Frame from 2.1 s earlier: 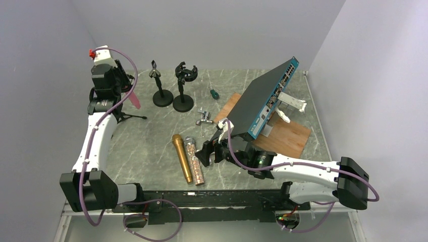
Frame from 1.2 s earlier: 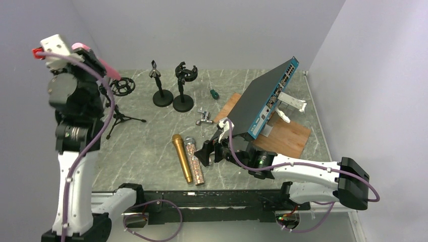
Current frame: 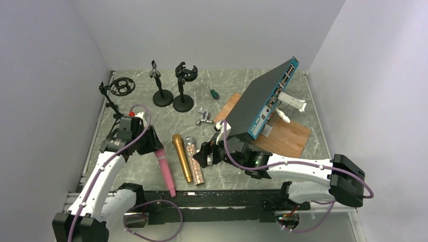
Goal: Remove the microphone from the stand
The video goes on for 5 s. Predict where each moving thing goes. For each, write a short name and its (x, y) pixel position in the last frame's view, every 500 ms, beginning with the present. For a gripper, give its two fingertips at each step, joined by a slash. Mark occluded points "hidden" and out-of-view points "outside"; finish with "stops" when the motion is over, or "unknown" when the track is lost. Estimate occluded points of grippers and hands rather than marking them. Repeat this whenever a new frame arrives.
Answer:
pink microphone: (164, 168) (169, 165) stops
robot's left gripper: (155, 149)/(163, 147) (160, 148)/(167, 145) (164, 143)/(171, 140) (160, 144)/(175, 137) (145, 128)/(163, 123) (114, 95)/(135, 87) (117, 92)/(134, 80) (104, 103)/(112, 85) (105, 114)/(106, 96) (101, 119)/(107, 101) (128, 142)/(131, 130)

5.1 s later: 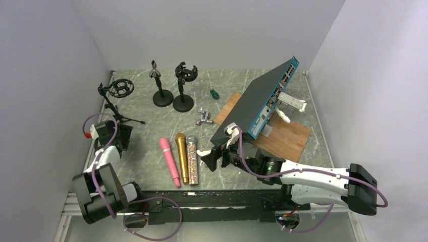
black tripod stand with shock mount: (118, 106) (118, 106) (120, 105) (135, 103) (141, 103) (141, 103) (141, 103) (147, 103) (154, 104) stops
robot's left gripper: (128, 140)/(131, 127) (132, 127)/(133, 119) (136, 119)/(136, 117) (155, 119)/(155, 115) (156, 127)/(159, 115) (117, 131)/(117, 122) (126, 126)/(126, 125) (138, 132)/(138, 132) (159, 139)/(159, 139) (142, 134)/(148, 121) (138, 121)/(148, 113)

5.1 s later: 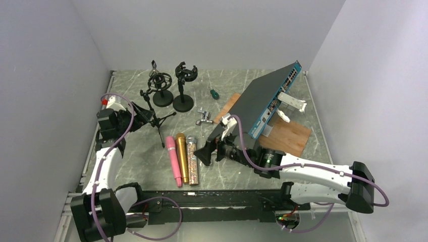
black tripod stand with shock mount: (156, 104) (156, 104) (156, 104) (156, 104) (156, 104) (157, 104) (152, 106) (146, 107) stops
robot's left gripper: (141, 119)/(152, 112) (145, 112)/(154, 107) (148, 115)/(153, 112) (147, 116)/(151, 114) (150, 115)/(152, 113) (152, 114)/(152, 113) (148, 117)/(148, 116) (140, 119)/(139, 117) (143, 130)/(137, 117) (130, 132)/(138, 122) (138, 121)/(145, 115)
robot's right gripper: (194, 152)/(208, 141) (186, 142)/(201, 129) (195, 143)/(210, 130) stops

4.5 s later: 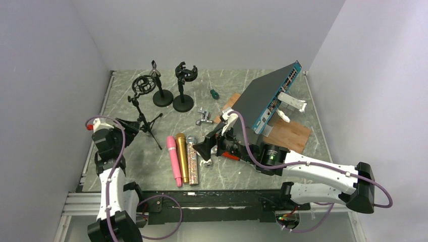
robot's left gripper: (131, 132)/(138, 122) (138, 121)/(145, 115) (142, 121)/(145, 118) (143, 119)/(145, 117) (143, 121)/(143, 118) (142, 124)/(140, 121) (149, 132)/(139, 119) (146, 139)/(146, 125) (166, 110)/(177, 109) (177, 97)/(188, 113) (152, 86)/(166, 104)
robot's right gripper: (193, 146)/(209, 134) (194, 145)/(210, 133) (194, 145)/(210, 133) (194, 146)/(210, 134) (195, 145)/(210, 134) (194, 146)/(210, 134) (194, 146)/(210, 135) (194, 147)/(210, 135) (196, 134)/(215, 123) (240, 105)/(263, 102) (274, 90)/(297, 92)

